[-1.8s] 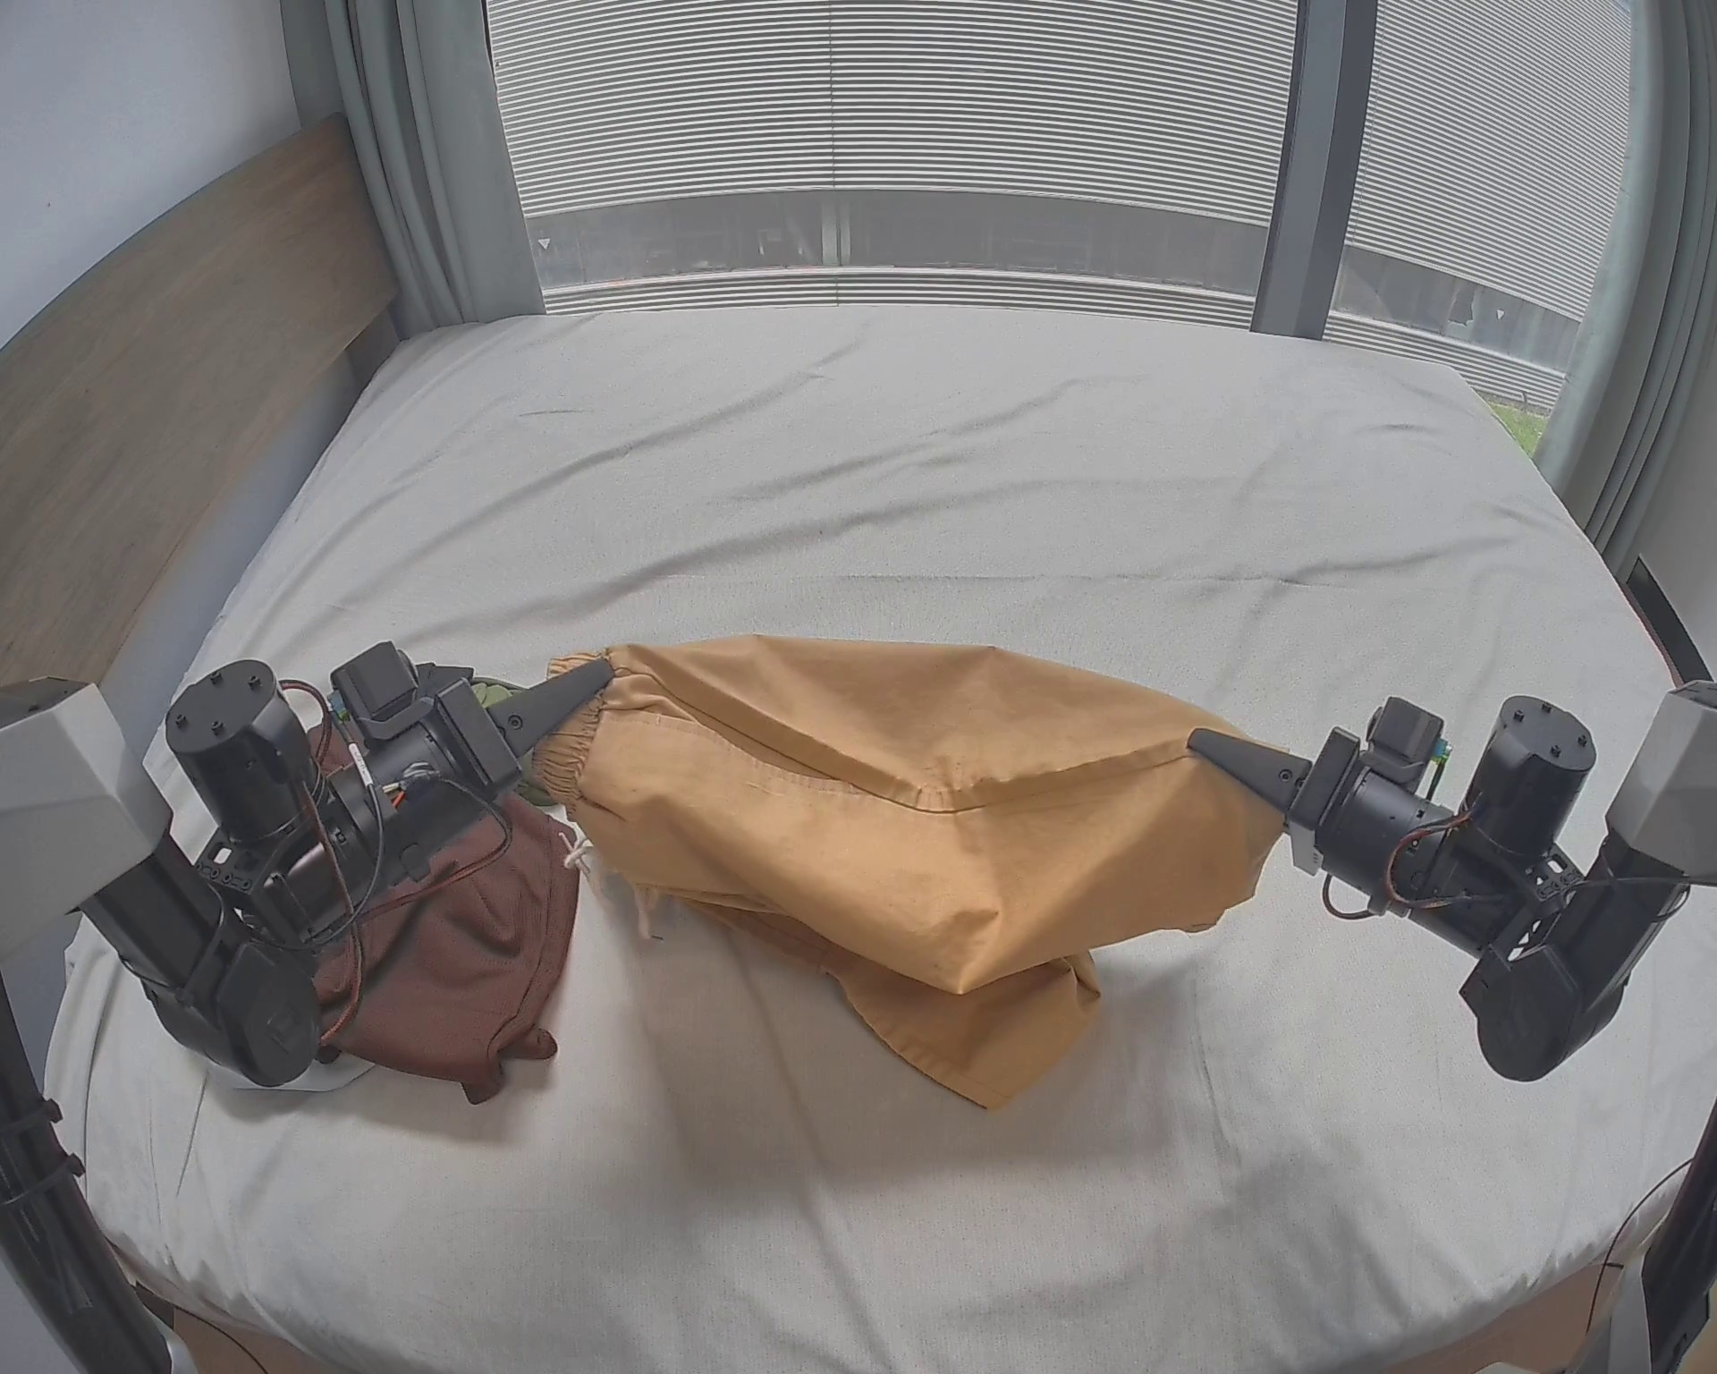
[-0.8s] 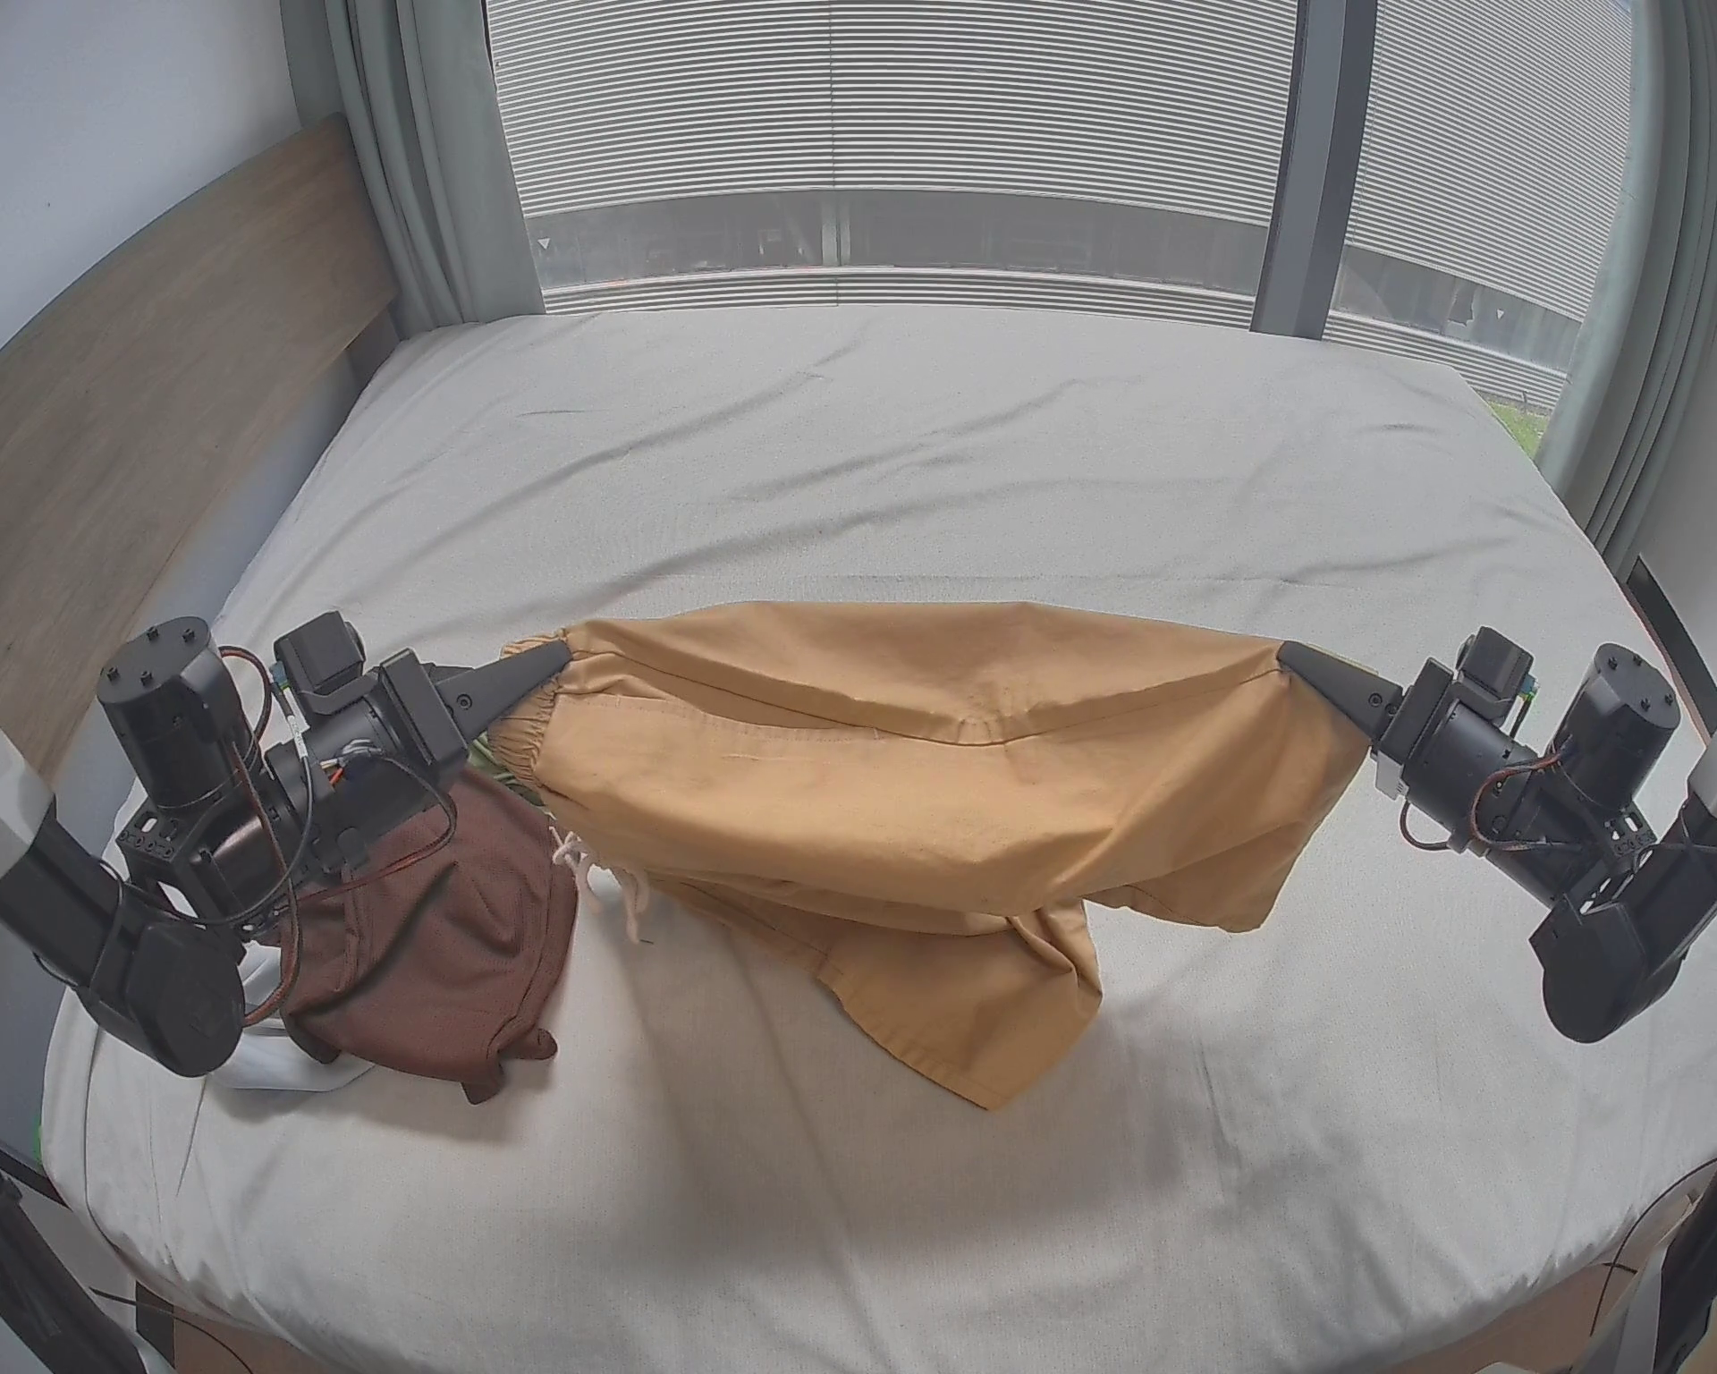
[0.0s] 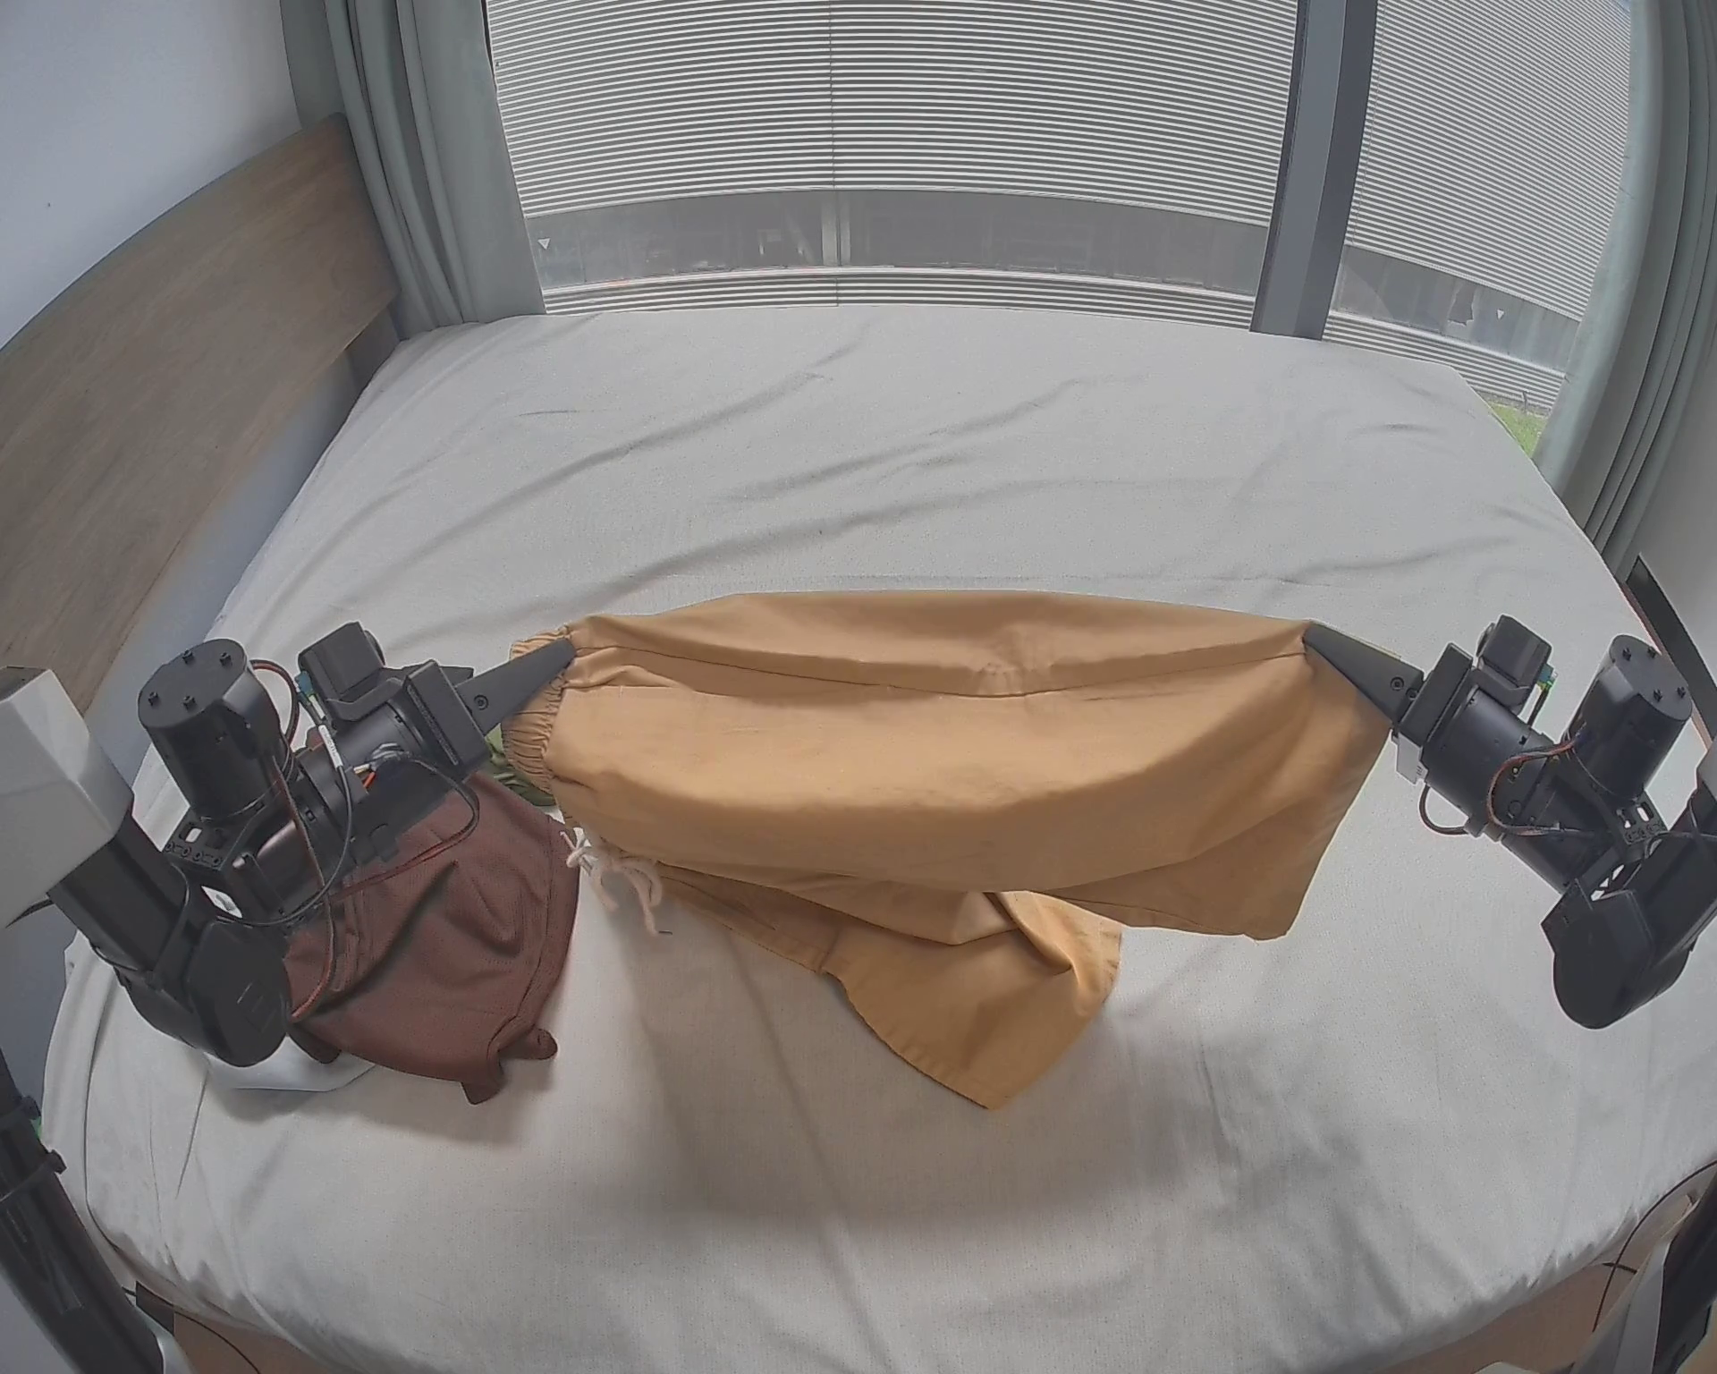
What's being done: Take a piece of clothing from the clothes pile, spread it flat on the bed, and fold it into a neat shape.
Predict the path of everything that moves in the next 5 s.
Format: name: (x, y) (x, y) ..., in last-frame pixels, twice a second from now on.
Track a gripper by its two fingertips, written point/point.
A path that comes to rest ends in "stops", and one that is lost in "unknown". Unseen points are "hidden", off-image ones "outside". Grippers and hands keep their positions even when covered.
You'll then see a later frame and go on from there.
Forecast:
tan drawstring shorts: (947, 789) (944, 794) (943, 798) (935, 795) (916, 783) (905, 773) (914, 773) (924, 773) (932, 766) (934, 767) (928, 824)
robot's left gripper: (560, 649)/(562, 646) (546, 654)/(549, 651) (546, 653)/(549, 651) (544, 669)/(547, 665) (495, 637)/(498, 632) (526, 615)/(530, 610) (568, 612)/(572, 607) (610, 577)/(613, 573) (650, 557)/(653, 553) (670, 553)/(673, 550) (658, 585)/(704, 532)
robot's right gripper: (1315, 627)/(1316, 630) (1318, 626)/(1319, 629) (1319, 624)/(1320, 627) (1315, 630)/(1317, 632) (1309, 623)/(1310, 626) (1302, 624)/(1303, 626) (1276, 608)/(1277, 611) (1274, 590)/(1276, 592) (1276, 588)/(1278, 591) (1258, 598)/(1259, 600) (1238, 594)/(1261, 621)

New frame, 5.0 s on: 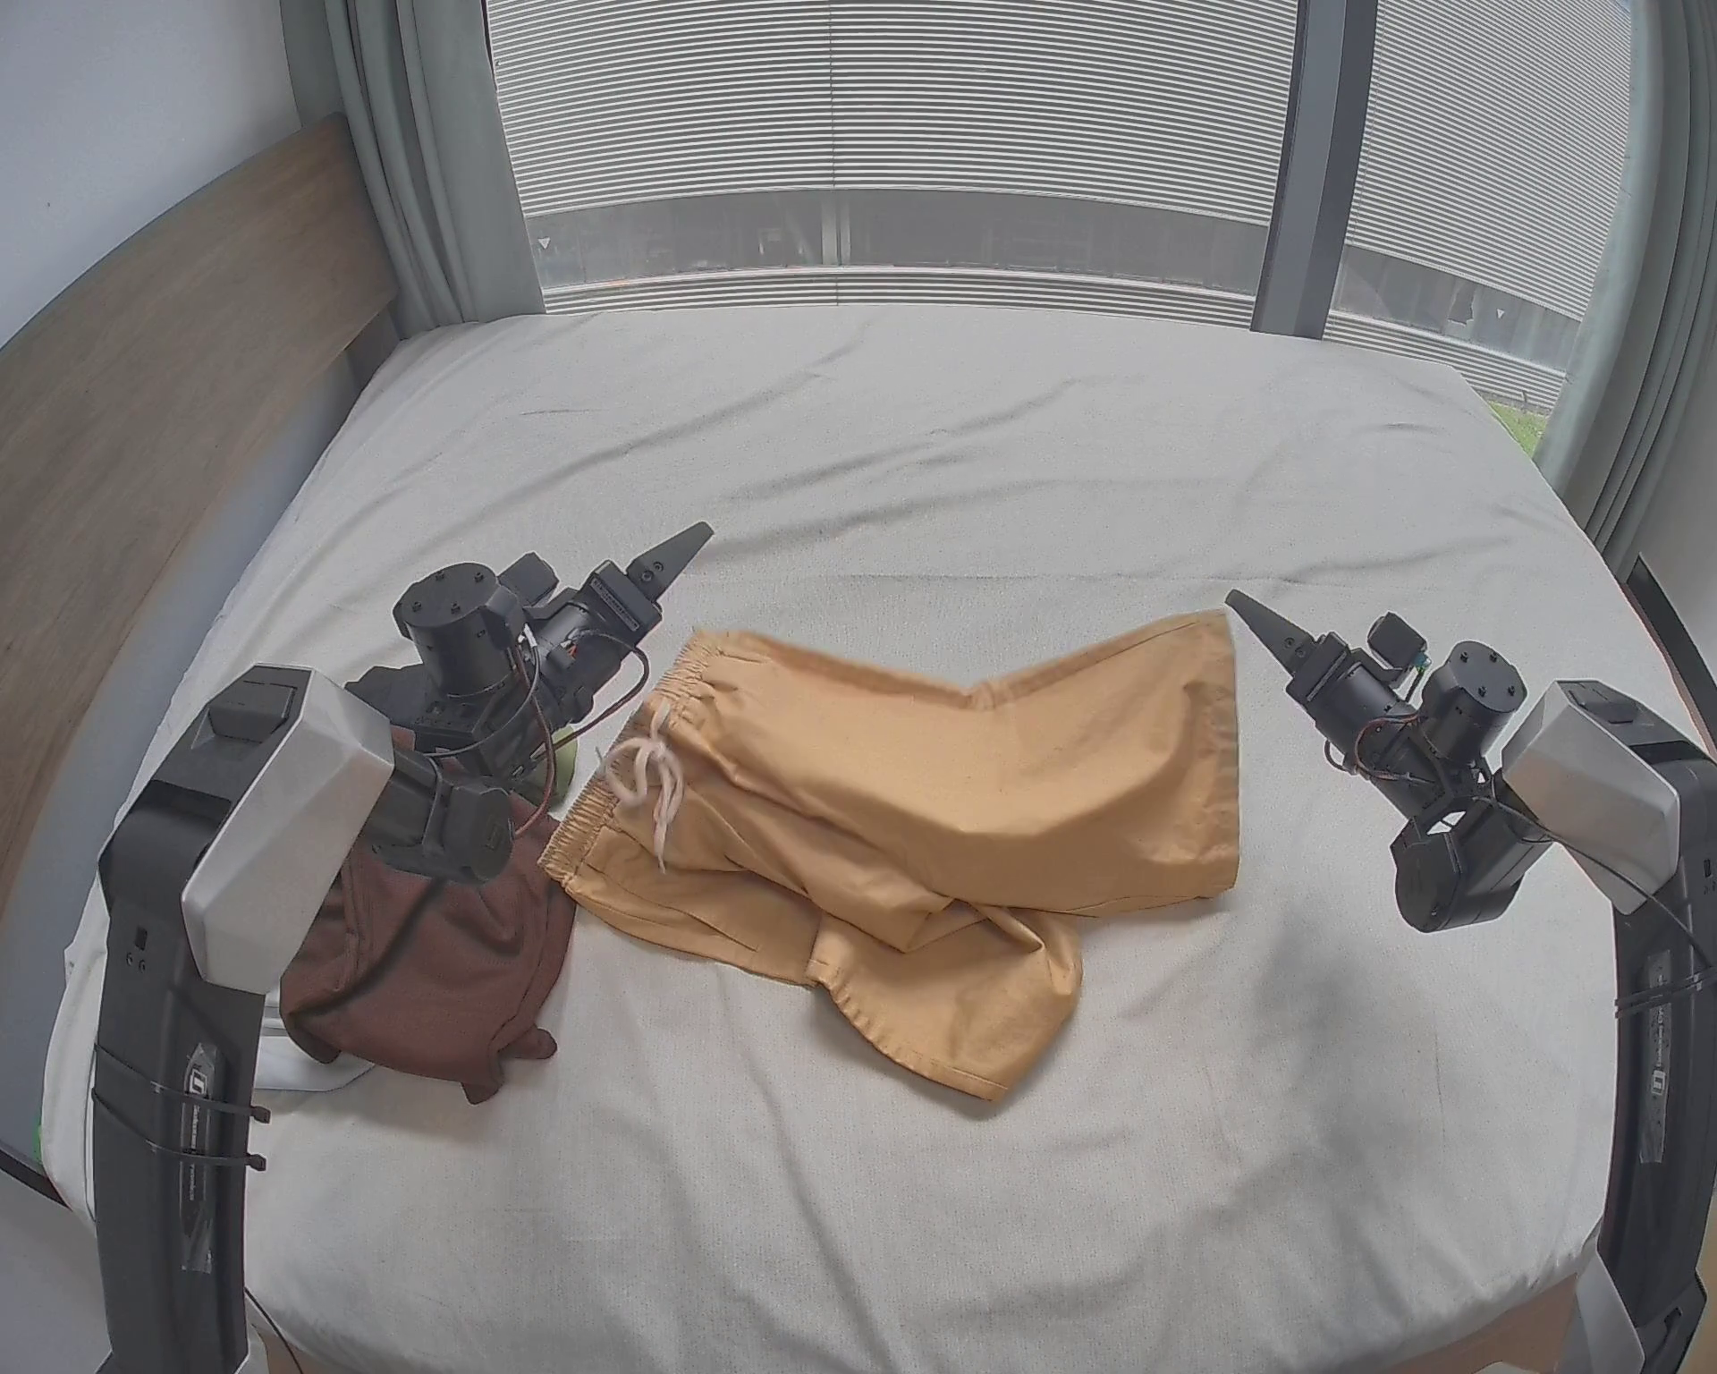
robot's left gripper: (658, 585)/(704, 532) (652, 603)/(706, 543) (619, 710)/(679, 652) (555, 766)/(618, 720) (559, 770)/(624, 726) stops
robot's right gripper: (1238, 594)/(1261, 621) (1248, 666)/(1286, 700) (1202, 791)/(1251, 817) (1106, 907)/(1164, 922) (1051, 955)/(1114, 965) (1008, 957)/(1066, 978) (1001, 930)/(1053, 967) (1010, 900)/(1058, 942) (1019, 950)/(1071, 987) (1002, 956)/(1056, 992) (1013, 953)/(1050, 980)

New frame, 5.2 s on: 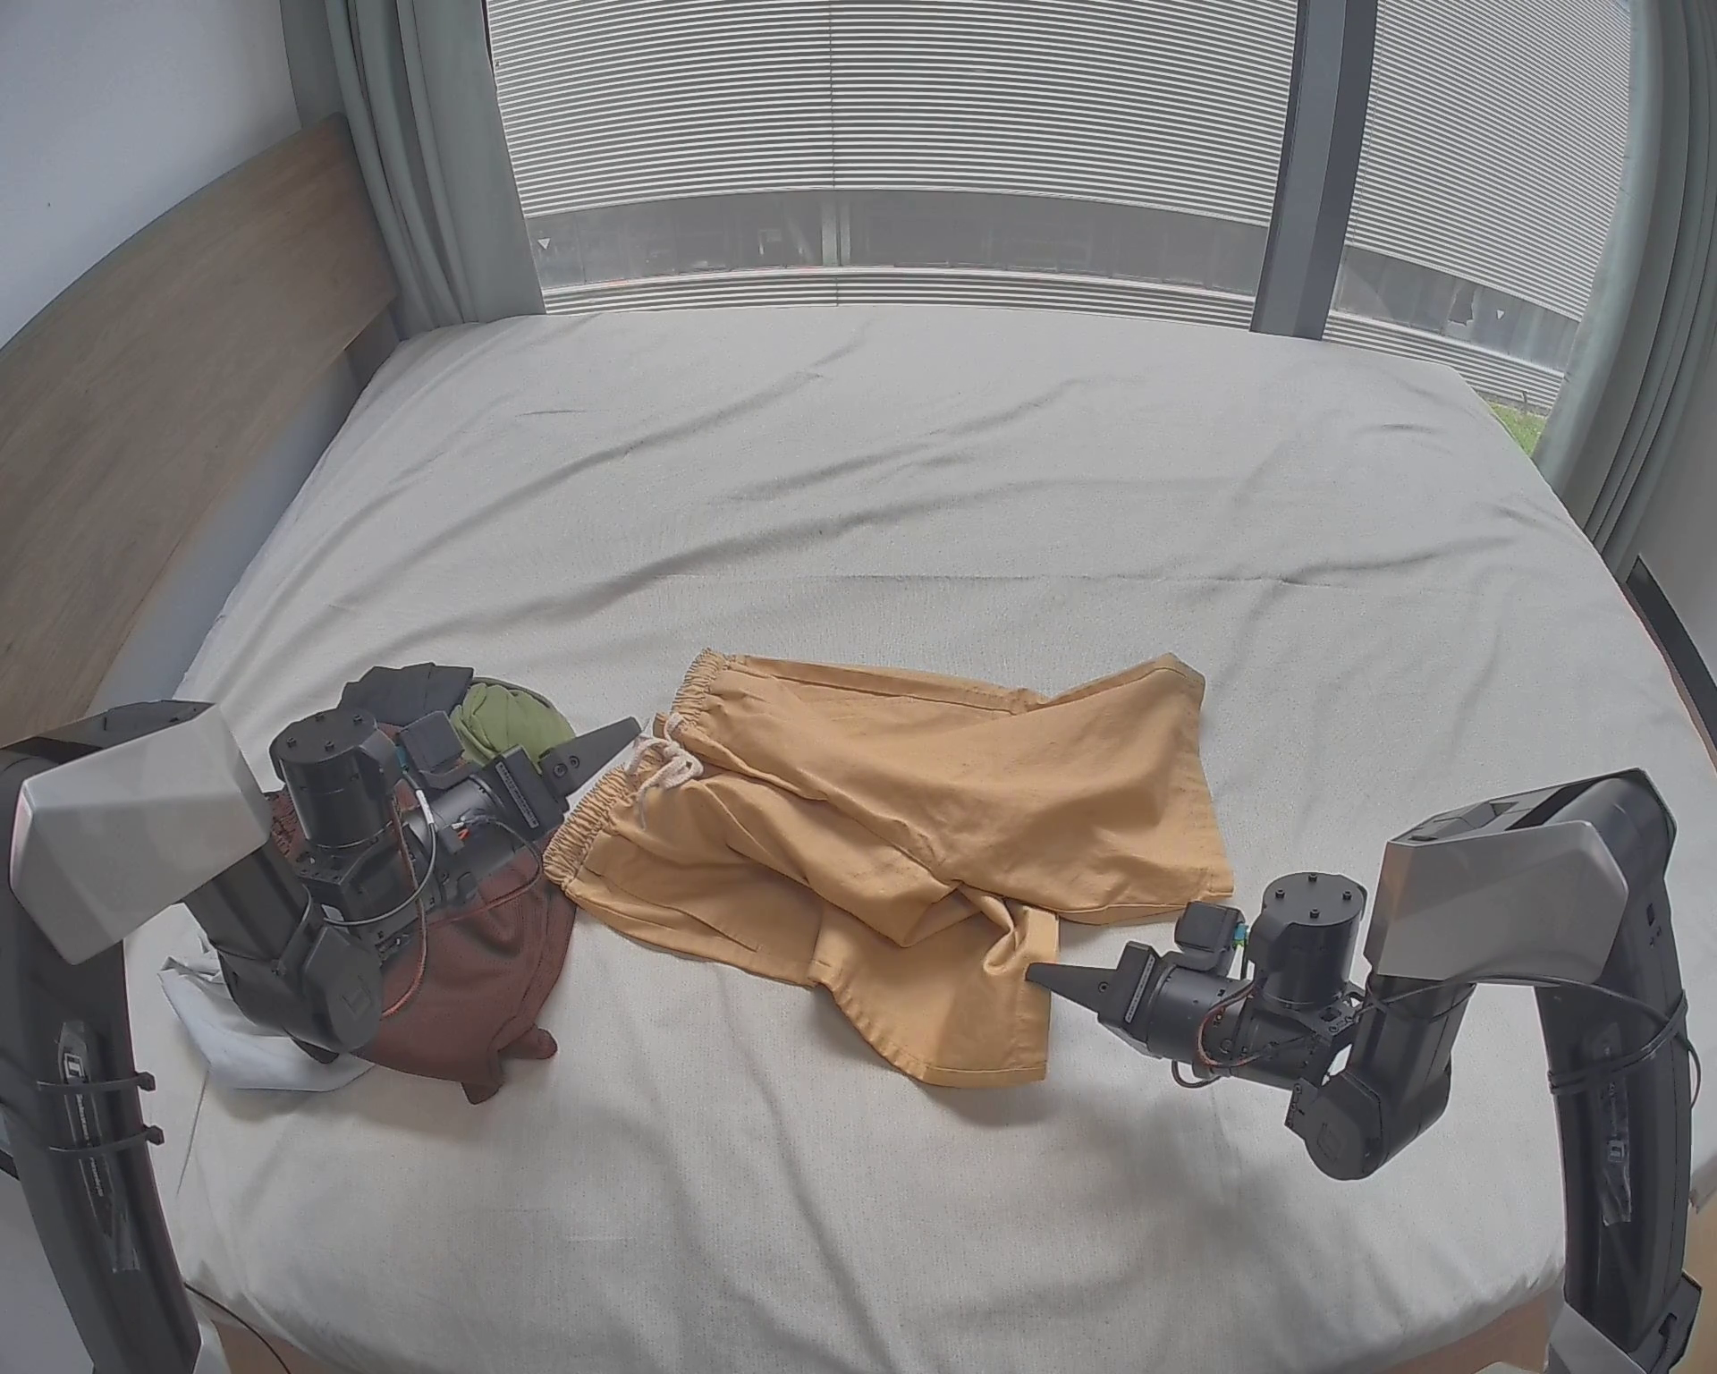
tan drawstring shorts: (918, 835) (921, 837) (929, 847) (935, 857) (934, 859) (936, 859) (937, 859) (942, 861) (944, 883) (947, 904) (949, 921)
robot's left gripper: (568, 767)/(632, 727) (569, 772)/(632, 732) (571, 782)/(634, 742) (576, 843)/(640, 803) (540, 858)/(601, 814) (547, 867)/(607, 825) (572, 872)/(624, 838) (593, 862)/(598, 859) (614, 951)/(620, 948) (602, 986)/(608, 984) (603, 999)/(609, 996)
robot's right gripper: (1033, 963)/(1037, 966) (1060, 954)/(1063, 956) (1135, 984)/(1138, 986) (1167, 1001)/(1169, 1003) (1174, 993)/(1177, 995) (1175, 991)/(1178, 993) (1175, 989)/(1178, 991) (1190, 991)/(1193, 992) (1217, 1014)/(1220, 1015) (1241, 1066)/(1245, 1067) (1242, 1074)/(1246, 1075)

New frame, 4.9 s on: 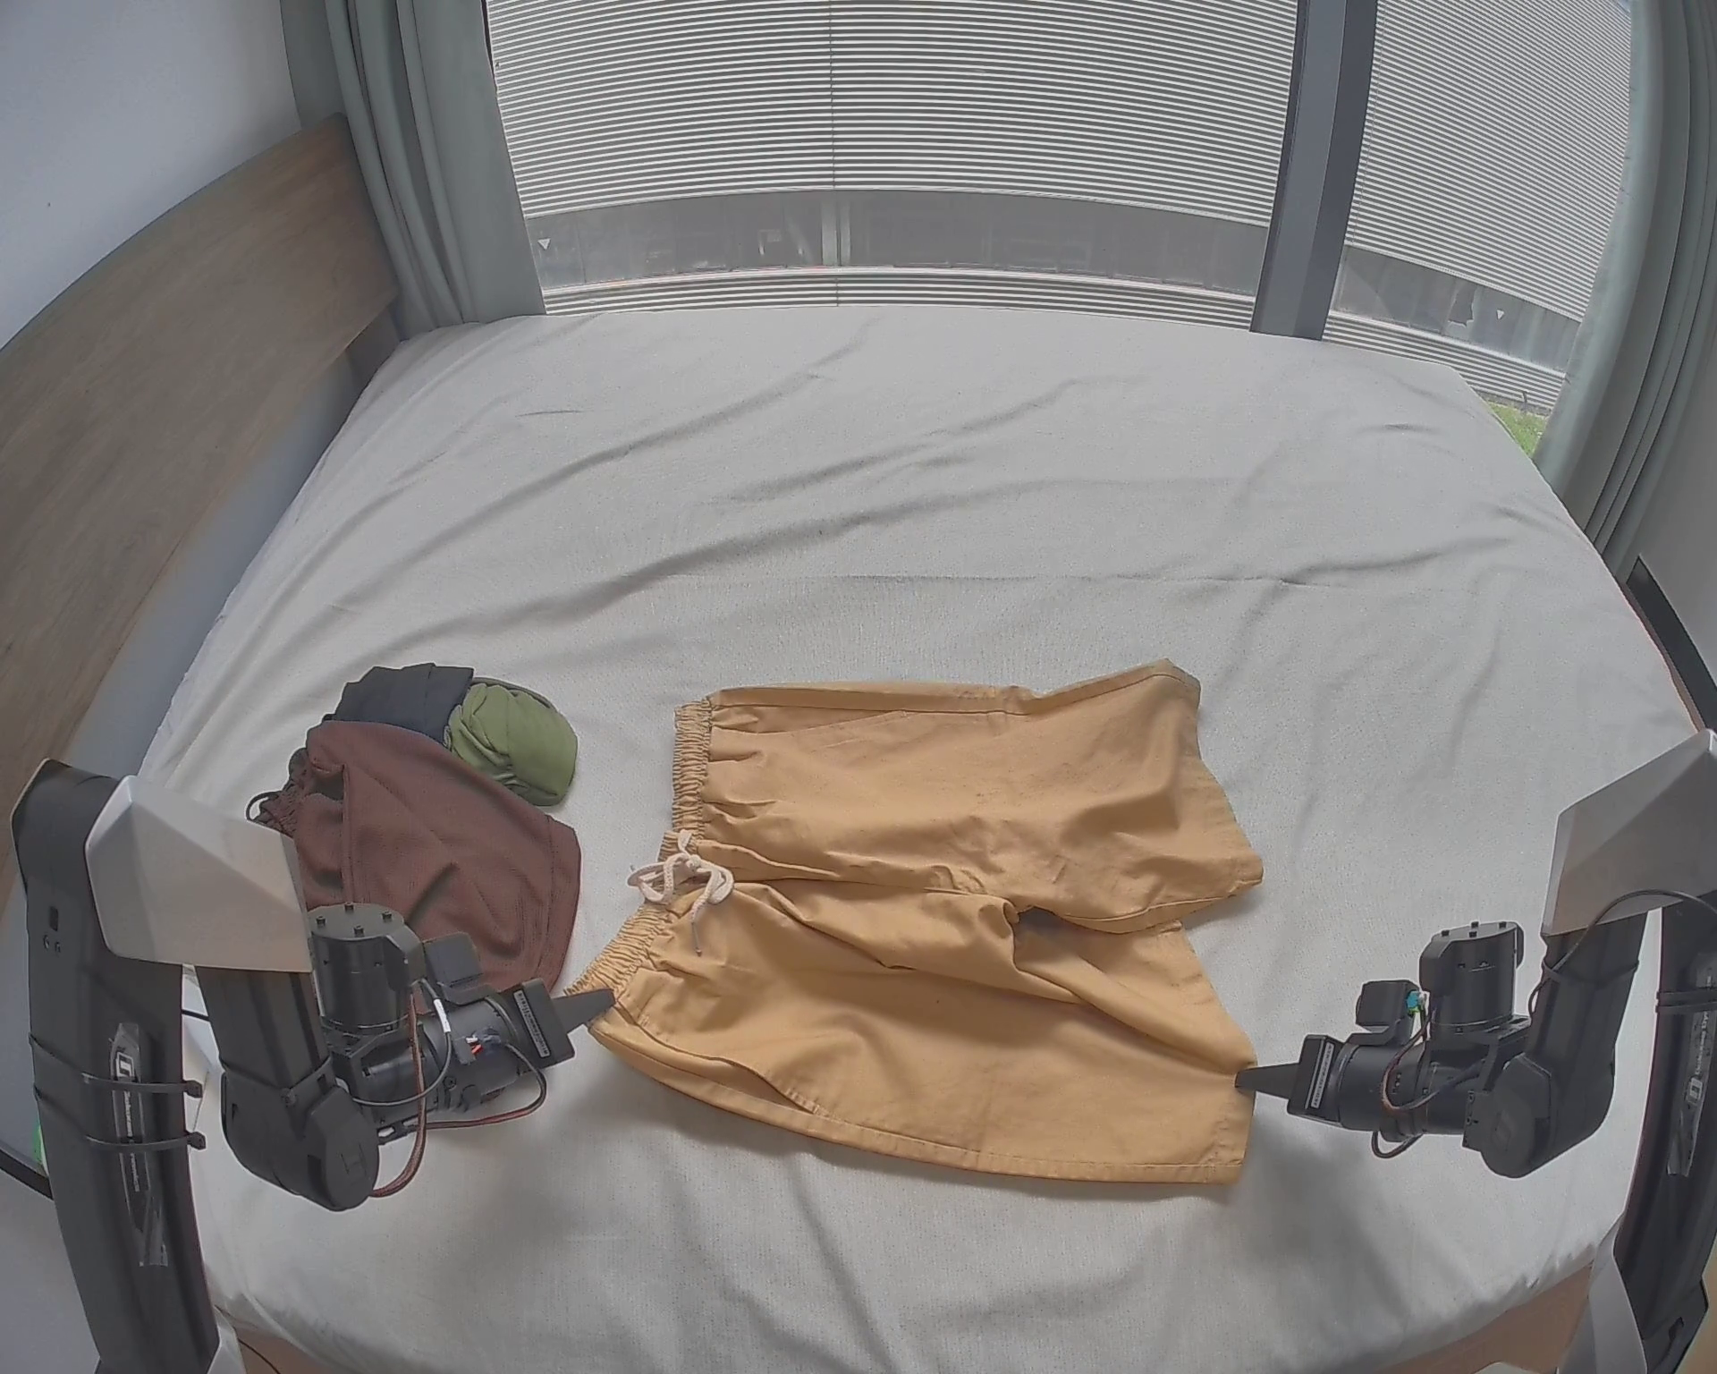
robot's left gripper: (603, 997)/(609, 994) (572, 1009)/(644, 983) (573, 996)/(645, 970) (578, 993)/(651, 969) (581, 997)/(655, 973) (582, 999)/(655, 975) (583, 1000)/(656, 976) (584, 1005)/(657, 982) (584, 1008)/(657, 985) (615, 1001)/(623, 998) (616, 1000)/(622, 998)
robot's right gripper: (1243, 1073)/(1246, 1074) (1215, 1056)/(1270, 1069) (1184, 941)/(1245, 964) (1115, 922)/(1179, 941) (1150, 932)/(1163, 936) (1198, 936)/(1201, 937) (1242, 914)/(1245, 915) (1253, 897)/(1256, 898) (1232, 871)/(1290, 899) (1247, 885)/(1309, 908) (1234, 1030)/(1303, 1038)

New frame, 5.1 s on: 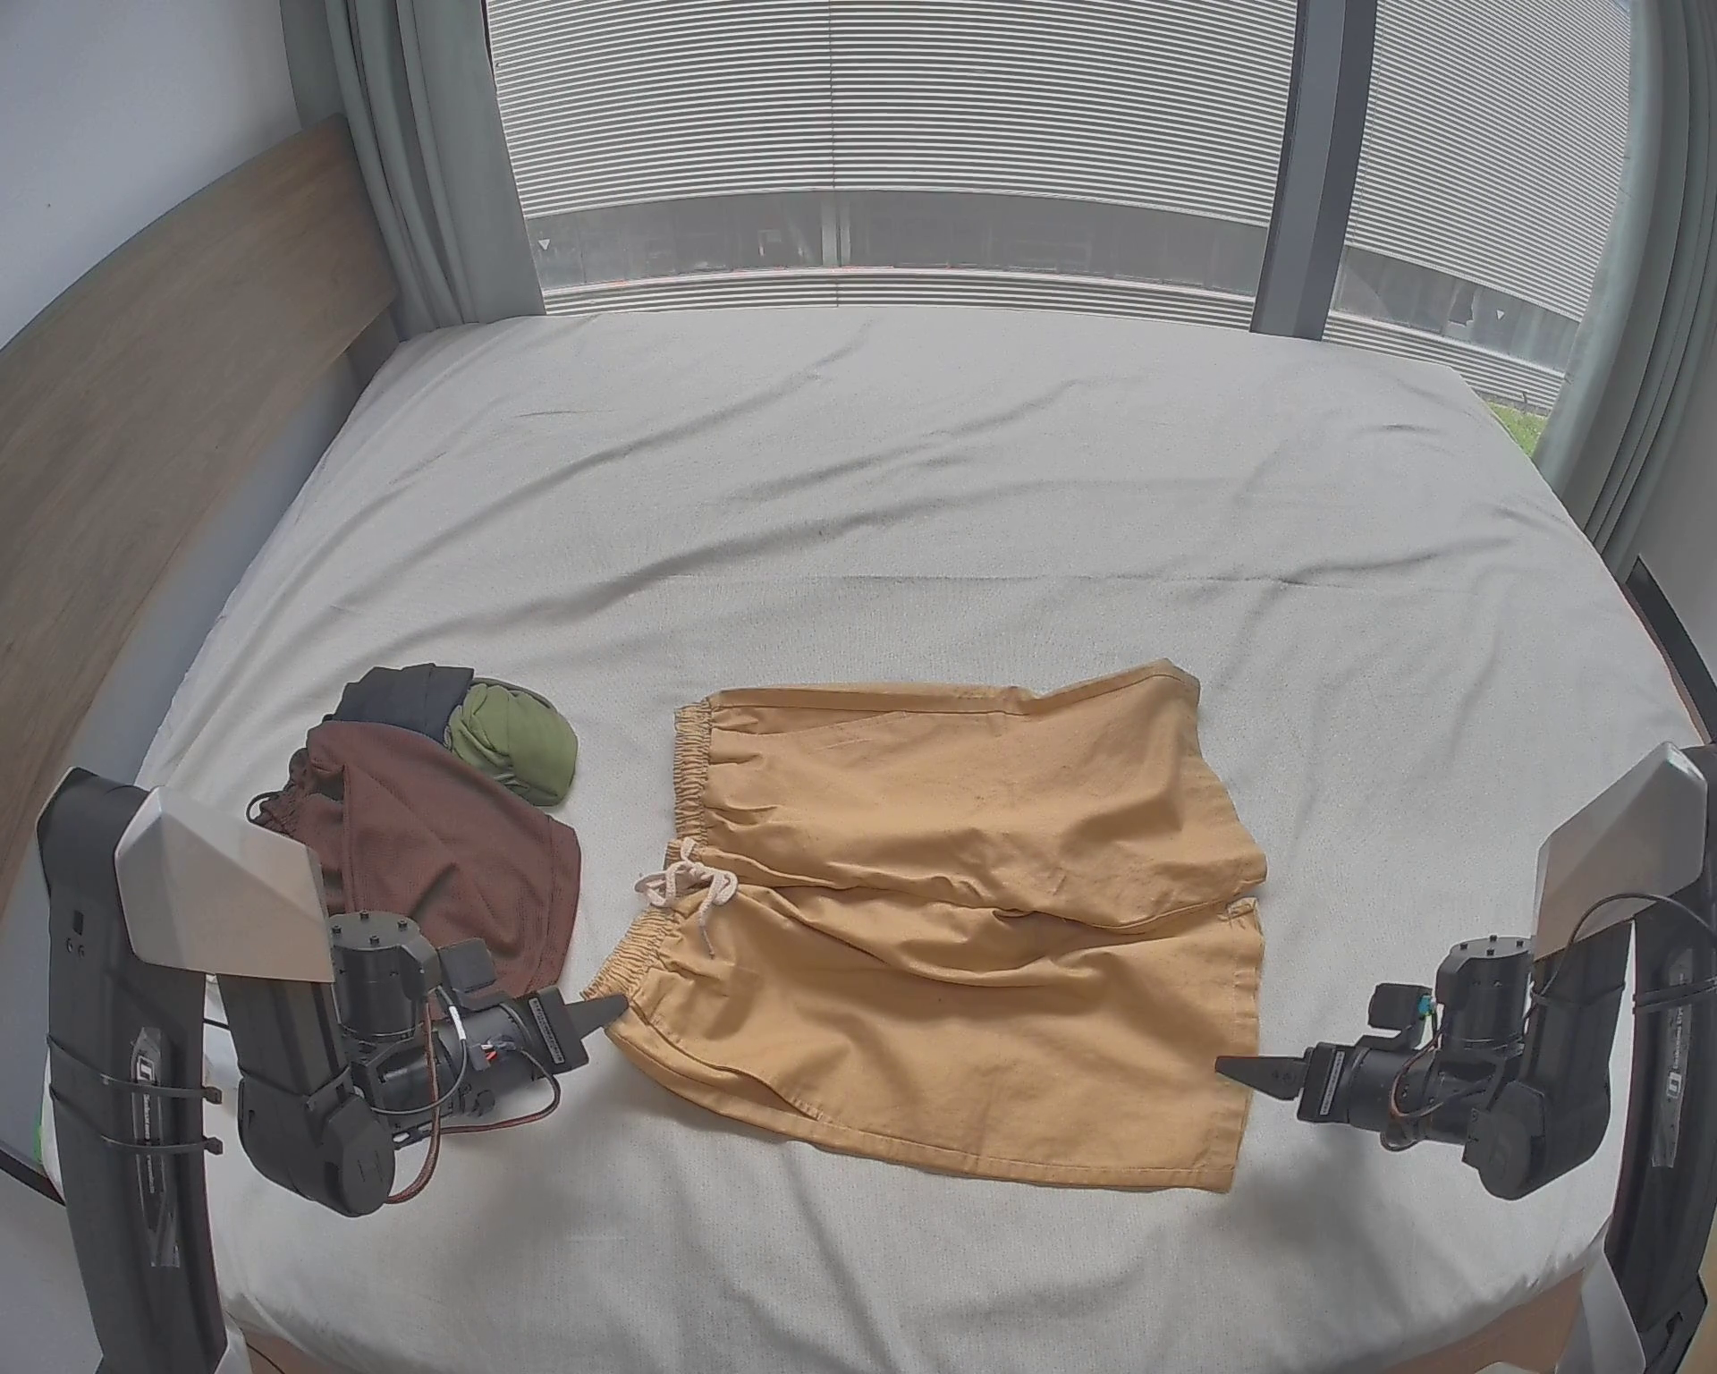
tan drawstring shorts: (955, 923) (955, 923) (954, 923) (953, 923) (952, 923) (952, 933) (953, 945) (955, 939) (955, 920) (956, 893) (958, 864)
robot's left gripper: (617, 1000)/(623, 998) (617, 1001)/(623, 999) (617, 1000)/(623, 998) (616, 999)/(622, 996) (616, 1000)/(622, 998) (614, 1023)/(620, 1021) (597, 1066)/(603, 1065) (604, 1076)/(610, 1076) (603, 1019)/(609, 1017) (601, 990)/(607, 988) (620, 929)/(626, 926)
robot's right gripper: (1223, 1056)/(1293, 1062) (1189, 1123)/(1262, 1123) (1153, 1152)/(1228, 1153) (1149, 1152)/(1223, 1154) (1188, 1155)/(1192, 1155) (1205, 1161)/(1210, 1161) (1228, 1167)/(1232, 1167) (1241, 1139)/(1245, 1139) (1274, 1047)/(1278, 1047) (1300, 959)/(1303, 959) (1307, 890)/(1311, 890)

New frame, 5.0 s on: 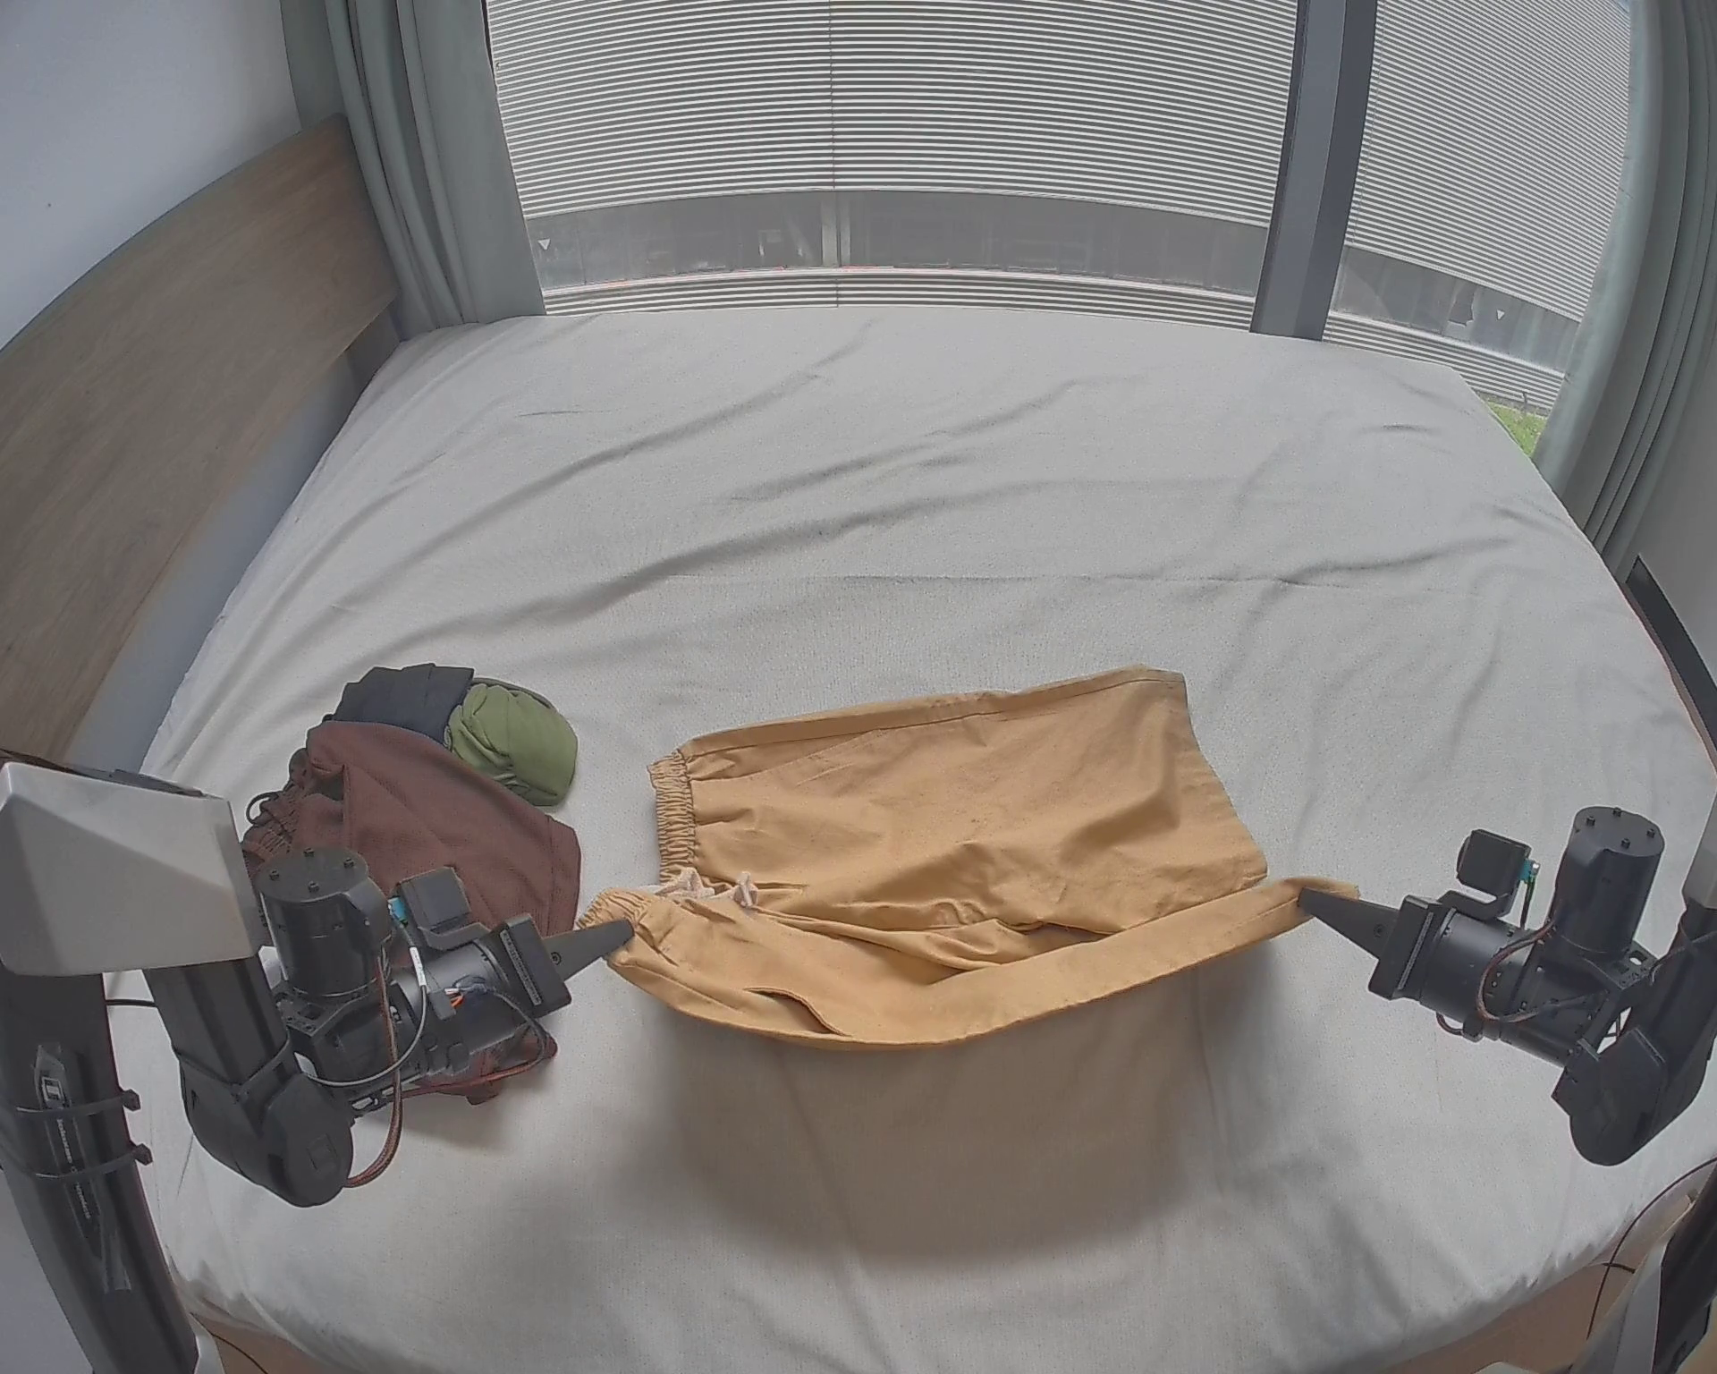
tan drawstring shorts: (958, 864) (960, 843) (974, 827) (996, 808) (1010, 786) (1014, 770) (1014, 781) (1006, 778) (995, 789) stops
robot's left gripper: (620, 929)/(626, 926) (621, 884)/(627, 881) (630, 850)/(636, 847) (631, 835)/(637, 831) (629, 820)/(634, 815) (628, 820)/(633, 815) (620, 821)/(625, 816) (618, 824)/(623, 819) (630, 831)/(636, 826) (640, 804)/(644, 800) (642, 766)/(647, 761)
robot's right gripper: (1307, 890)/(1311, 890) (1306, 838)/(1310, 839) (1310, 753)/(1314, 755) (1306, 662)/(1310, 665) (1308, 606)/(1312, 609) (1302, 579)/(1306, 582) (1312, 598)/(1316, 601) (1290, 582)/(1294, 585) (1243, 591)/(1247, 594) (1223, 598)/(1228, 600) (1196, 600)/(1200, 602)

